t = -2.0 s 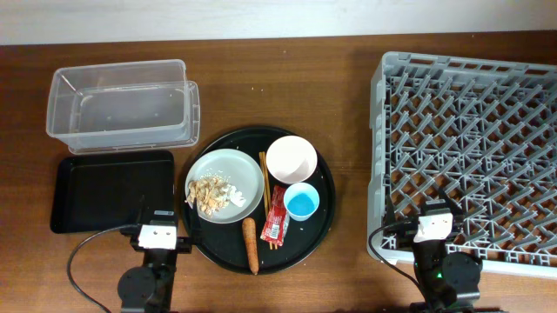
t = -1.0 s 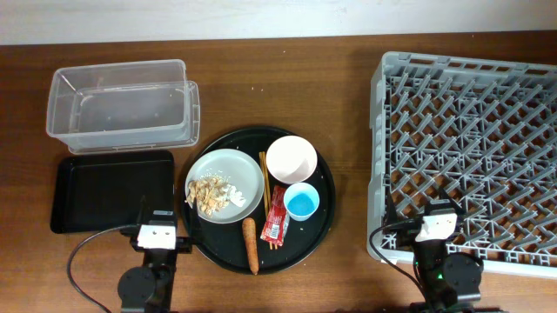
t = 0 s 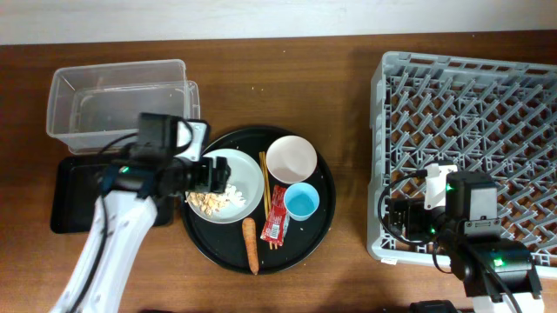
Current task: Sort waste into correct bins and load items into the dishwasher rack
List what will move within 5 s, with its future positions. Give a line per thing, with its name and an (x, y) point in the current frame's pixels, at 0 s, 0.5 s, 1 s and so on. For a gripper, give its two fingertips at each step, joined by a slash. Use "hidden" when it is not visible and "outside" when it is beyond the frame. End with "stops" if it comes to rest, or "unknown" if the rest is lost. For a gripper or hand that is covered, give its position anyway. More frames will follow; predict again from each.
crumpled white tissue: (235, 197) hidden hidden hidden (156, 117) stops
red wrapper: (276, 217) (276, 217) (276, 217) (276, 217) (273, 212) (259, 187) (245, 161) (204, 128) (176, 106) stops
blue cup: (301, 201) (301, 201) (301, 201) (301, 201) (301, 201) (301, 201) (301, 201) (301, 201) (304, 191) (310, 165) (317, 139)
robot's left gripper: (185, 167)/(225, 170) (234, 199)/(236, 199) (155, 87)/(159, 87) (219, 165)/(241, 166) (258, 226)/(277, 234) (264, 225)/(277, 228) (257, 210)/(257, 210) (139, 99)/(163, 94) (287, 197)/(298, 202) (293, 137)/(293, 137) (305, 136)/(305, 136)
robot's right gripper: (388, 204)/(433, 201) (388, 204)/(433, 201) (388, 204)/(433, 201) (388, 204)/(433, 201) (388, 205)/(433, 202) (388, 205)/(433, 203) (388, 206)/(433, 203) (388, 206)/(433, 204) (388, 206)/(433, 204) (333, 173)/(357, 155) (325, 163)/(338, 135)

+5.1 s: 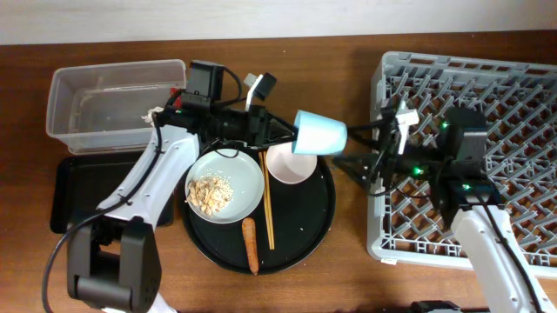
blue cup: (319, 134) (373, 145) (427, 156) (470, 171) (497, 193) (525, 215) (530, 219) (530, 219) hidden hidden (530, 219)
pale pink bowl: (292, 159) (292, 159) (292, 159) (292, 159) (292, 159) (292, 159) (308, 141) (330, 119) hidden hidden (554, 89)
robot's left gripper: (302, 135)/(302, 135) (321, 149)/(321, 149) (238, 154)/(253, 152) (182, 158)/(199, 154) (181, 161)/(200, 157) (173, 165)/(202, 158) (141, 175)/(174, 168) stops
robot's right gripper: (332, 159)/(345, 133) (331, 168)/(334, 140) (336, 159)/(347, 151) (515, 190)/(536, 207) (509, 183)/(539, 218) (338, 134)/(370, 128) (314, 159)/(318, 159) (332, 139)/(332, 139) outside (534, 111)/(555, 120) outside

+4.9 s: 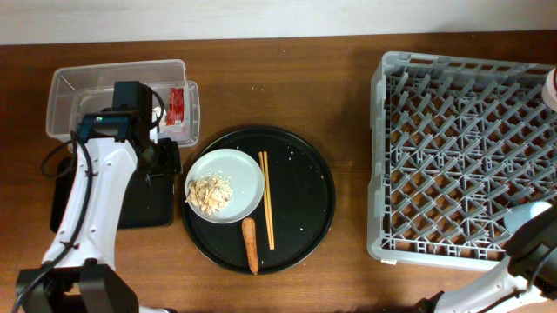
pale pink bowl: (554, 90) (554, 88) (555, 91) (555, 94) hidden hidden (554, 120) (547, 124) (533, 130) hidden (507, 155)
robot's right gripper: outside (542, 127)/(543, 128) outside outside outside outside (548, 143)/(548, 143) (551, 140)/(551, 140) (531, 146)/(531, 146) (468, 143)/(514, 159) (295, 193)/(332, 183)

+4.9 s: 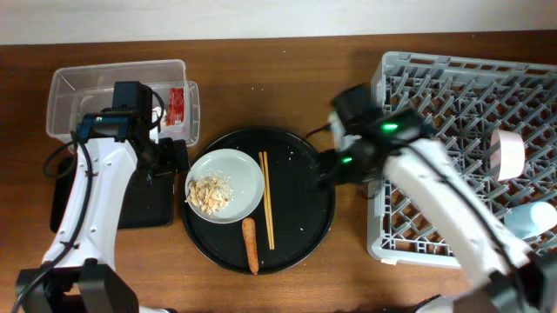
wooden chopstick: (269, 200) (269, 200) (278, 199) (284, 199) (300, 196) (337, 191) (375, 186) (388, 191) stops
wooden chopstick: (265, 201) (265, 201) (265, 201) (265, 201) (265, 201) (265, 201) (265, 201) (265, 201) (265, 201) (272, 199) (331, 173)
robot's right gripper: (322, 177)/(361, 171) (265, 214)/(299, 206) (269, 213)/(302, 208) (283, 210)/(286, 209) (281, 212)/(288, 211) (304, 203)/(304, 203) (393, 175)/(393, 175) (387, 181)/(400, 183) (280, 201)/(299, 195) (266, 212)/(281, 210) (295, 197)/(295, 197)

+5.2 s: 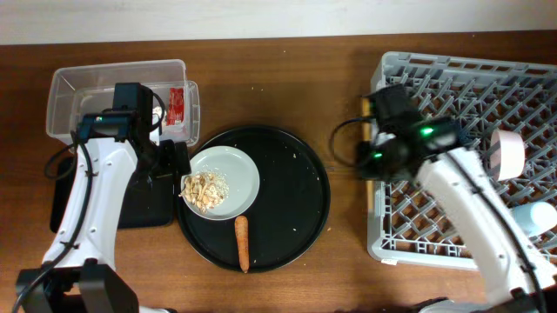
wooden chopstick: (368, 156) (387, 191) stops
orange carrot: (243, 243) (243, 243) (243, 243) (243, 243) (240, 243) (222, 228) (176, 203) (116, 199) (103, 198) stops
robot's left gripper: (139, 180)/(184, 170) (142, 180)/(186, 170) (191, 196)/(235, 192) (223, 239)/(261, 241) (227, 242)/(250, 244) (232, 246)/(239, 247) (134, 186)/(141, 181) (88, 214)/(106, 194) (236, 160)/(264, 162) (251, 192)/(265, 195) (252, 194)/(252, 194)
robot's right gripper: (364, 170)/(364, 170) (384, 187)/(393, 188) (386, 177)/(423, 178) (386, 179)/(423, 180) (386, 179)/(423, 180) (386, 179)/(423, 180) (386, 179)/(423, 180) (386, 180)/(423, 181) (386, 181)/(423, 182) (387, 183)/(423, 184) (386, 186)/(422, 187)

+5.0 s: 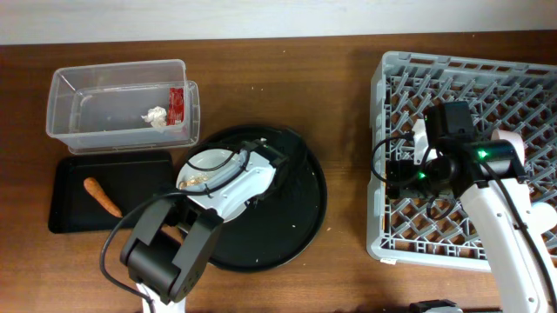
light grey plate: (215, 186) (195, 178) (152, 177) (145, 172) (137, 171) (130, 169) (145, 172) (195, 180) (244, 189) (254, 190) (254, 190)
beige food scraps: (198, 190) (178, 186) (144, 193) (135, 192) stops
robot's left gripper: (252, 194)/(252, 194) (234, 177)/(234, 177) (189, 168)/(189, 168) (142, 151)/(142, 151) (121, 145)/(121, 145) (122, 153)/(122, 153) (121, 150)/(121, 150) (202, 151)/(202, 151) (285, 202)/(285, 203) (160, 155)/(193, 151) (109, 169)/(149, 152)
robot's right gripper: (386, 186)/(422, 187) (386, 188)/(422, 189) (388, 190)/(425, 190) (388, 191)/(425, 192) (388, 193)/(425, 193) (389, 193)/(425, 194) (389, 194)/(425, 195) (389, 194)/(425, 195) (389, 196)/(426, 197) (369, 165)/(370, 165) (323, 196)/(323, 196)

